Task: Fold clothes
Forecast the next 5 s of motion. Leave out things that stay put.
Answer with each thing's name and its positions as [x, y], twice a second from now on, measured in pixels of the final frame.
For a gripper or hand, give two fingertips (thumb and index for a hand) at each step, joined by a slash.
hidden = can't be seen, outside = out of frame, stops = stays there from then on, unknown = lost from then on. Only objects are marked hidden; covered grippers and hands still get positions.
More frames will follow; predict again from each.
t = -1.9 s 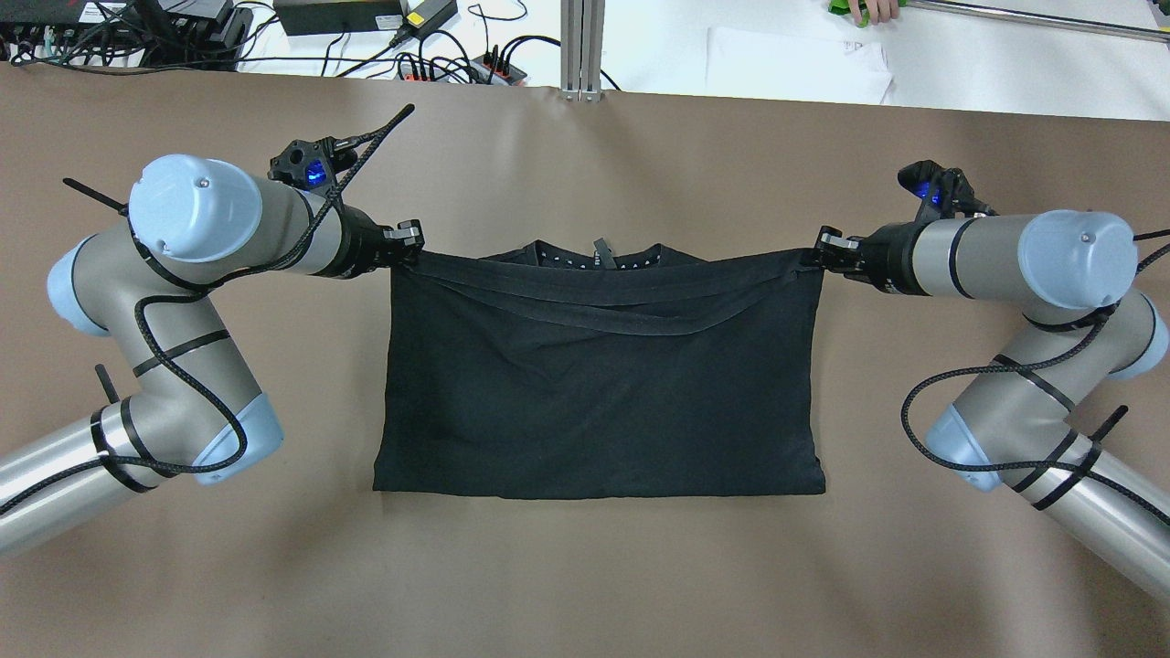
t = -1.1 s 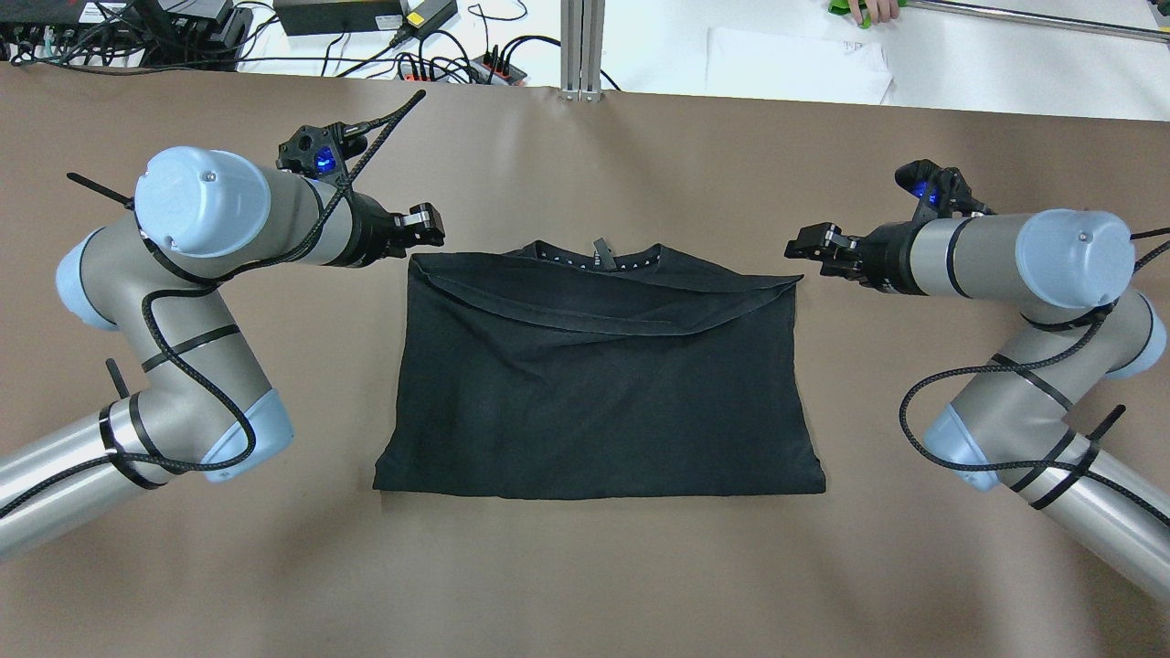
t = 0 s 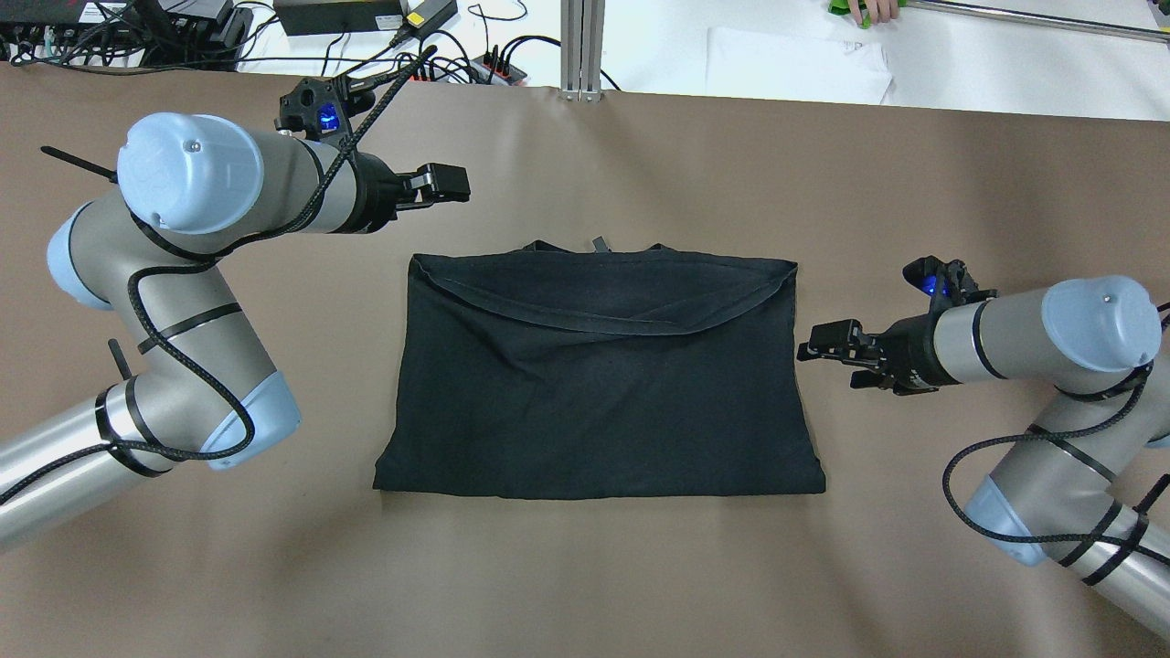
black T-shirt: [600, 375] [600, 375] [600, 375] [600, 375] [597, 382] [590, 401] [578, 458] [578, 481] stops
hand on the right: outside outside outside outside outside [1110, 24]/[1124, 51] [1113, 24]/[1124, 53] [1110, 25]/[1122, 52] [1086, 23]/[1095, 49] stops
robot's left gripper: [399, 209]/[464, 190] [397, 203]/[463, 185] [395, 205]/[461, 187] [396, 205]/[462, 187] [395, 203]/[461, 186] [390, 200]/[456, 182] [384, 194]/[450, 176] [392, 207]/[458, 189] [392, 269]/[457, 249] [340, 345]/[399, 329] [336, 375]/[394, 362]
robot's right gripper: [794, 374]/[843, 402] [791, 431]/[840, 460] [776, 460]/[826, 488] [783, 472]/[804, 484] [776, 497]/[779, 498] [697, 601]/[699, 602] outside [659, 599]/[712, 618] [696, 490]/[749, 519] [716, 442]/[766, 472] [718, 437]/[768, 467]

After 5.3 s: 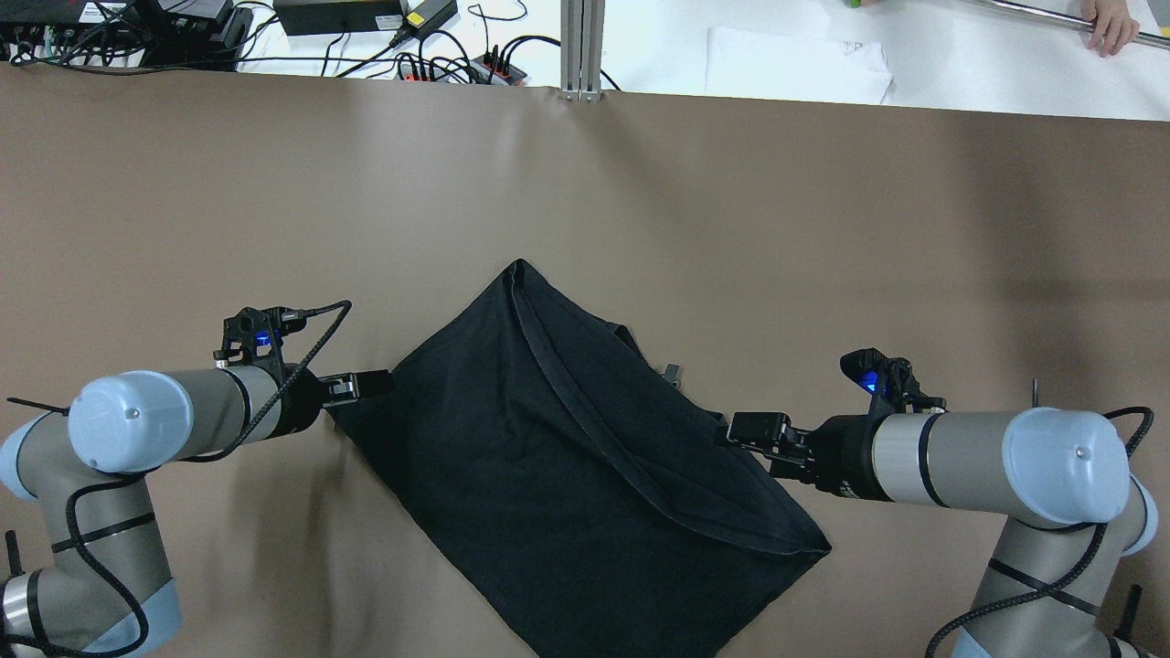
black T-shirt: [578, 481] [578, 481] [578, 481] [578, 481] [578, 481] [580, 480] [584, 460] [589, 440] [585, 400] [583, 386] [580, 387]
hand on the right: [1086, 20]/[1095, 46] [1088, 20]/[1097, 46] outside outside outside [1011, 9]/[1024, 15] outside outside outside outside outside
robot's left gripper: [334, 392]/[392, 380] [339, 411]/[397, 401] [324, 414]/[382, 405] [323, 418]/[381, 409] [345, 421]/[386, 415] [382, 417]/[384, 417] [383, 384]/[384, 384] [420, 308]/[422, 308] [476, 215]/[478, 215] [503, 183]/[504, 183] [491, 167]/[529, 161]
robot's right gripper: [718, 436]/[768, 467] [721, 435]/[771, 465] [723, 435]/[773, 465] [723, 434]/[773, 465] [723, 434]/[773, 464] [723, 434]/[773, 465] [721, 433]/[771, 463] [720, 428]/[770, 459] [722, 425]/[771, 456] [721, 424]/[770, 455] [702, 424]/[755, 447]

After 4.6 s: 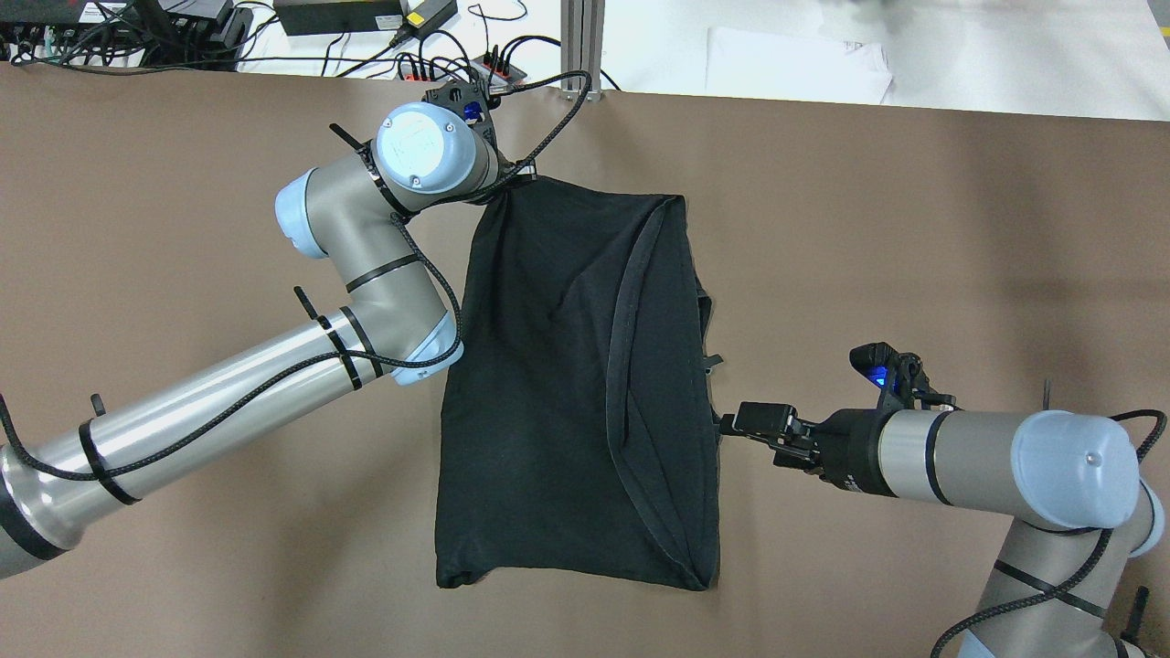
robot's left gripper: [503, 182]/[507, 182] [483, 162]/[534, 155] [455, 160]/[517, 151] [388, 157]/[450, 154] [377, 156]/[438, 154] stops
robot's right gripper: [718, 424]/[768, 455] [693, 421]/[748, 440] [644, 409]/[710, 407] [606, 400]/[669, 391] [589, 393]/[645, 385] [598, 395]/[633, 390] [607, 394]/[632, 390] [603, 392]/[629, 388] [591, 381]/[613, 378] [606, 384]/[620, 381] [616, 387]/[627, 384]

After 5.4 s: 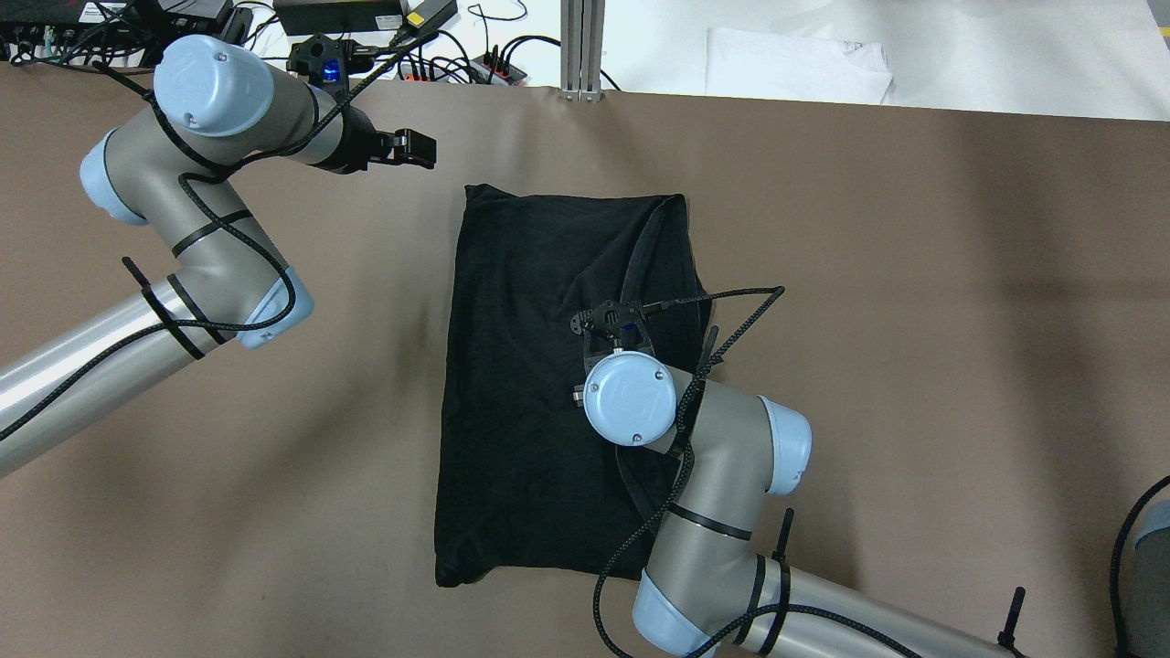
robot's right gripper: [621, 386]/[622, 386] [634, 387]/[635, 387] [643, 386]/[644, 386] [632, 385]/[647, 382] [622, 387]/[660, 381] [633, 382]/[649, 380] [659, 362]/[665, 360] [656, 358]/[665, 356] [655, 357]/[665, 355] [648, 357]/[661, 354] [647, 358]/[647, 358]

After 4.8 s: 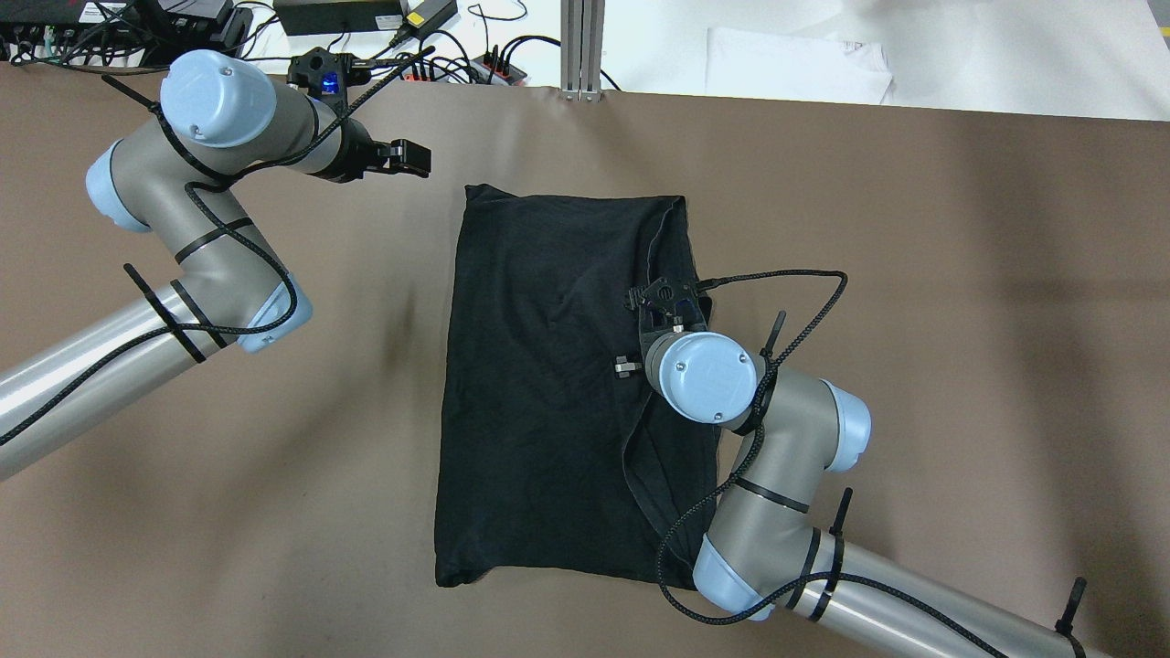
black T-shirt: [580, 387] [580, 387] [580, 387] [584, 389] [592, 392] [595, 393] [608, 390] stops
robot's right gripper: [650, 357]/[650, 357] [637, 363]/[655, 359] [643, 364]/[654, 362] [660, 355]/[660, 355] [713, 358]/[714, 358] [726, 360]/[726, 360] [741, 337]/[742, 337] [715, 318]/[753, 314] [684, 275]/[742, 276] [678, 257]/[732, 264] [698, 266]/[726, 271]

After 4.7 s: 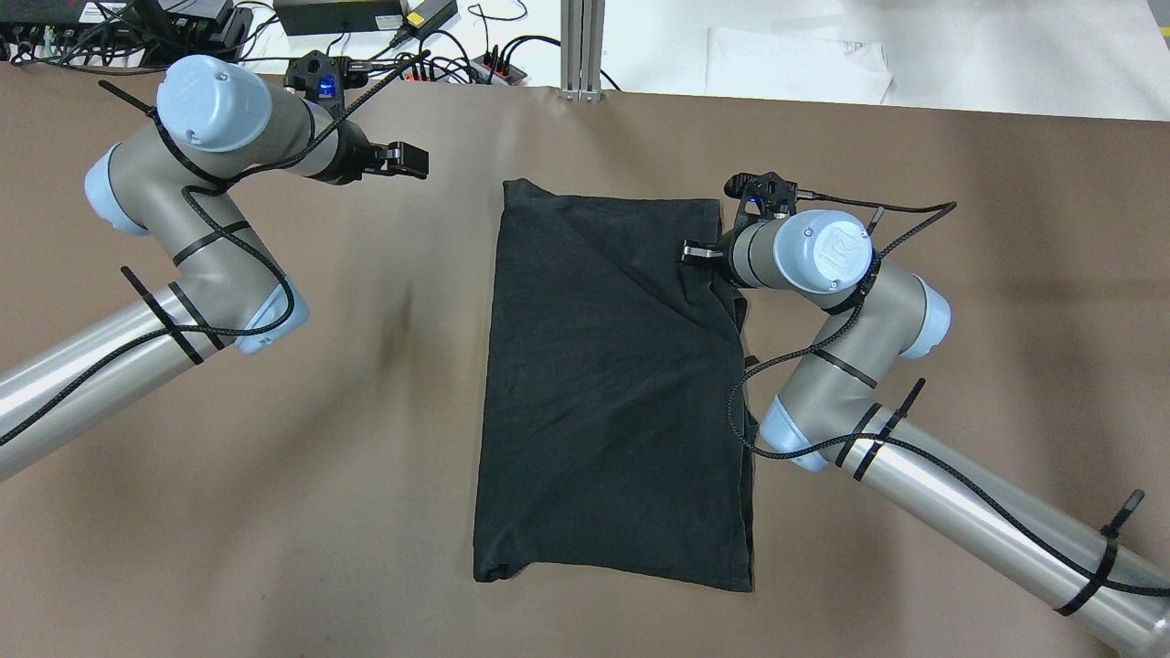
robot's right gripper: [687, 259]/[725, 266] [704, 268]/[722, 271] [708, 269]/[715, 270] [699, 264]/[714, 267] [701, 261]/[713, 263] [713, 256]/[714, 256] [738, 236]/[738, 236] [749, 234]/[750, 235] [721, 234]/[768, 248] [694, 287]/[743, 323] [668, 381]/[716, 420]

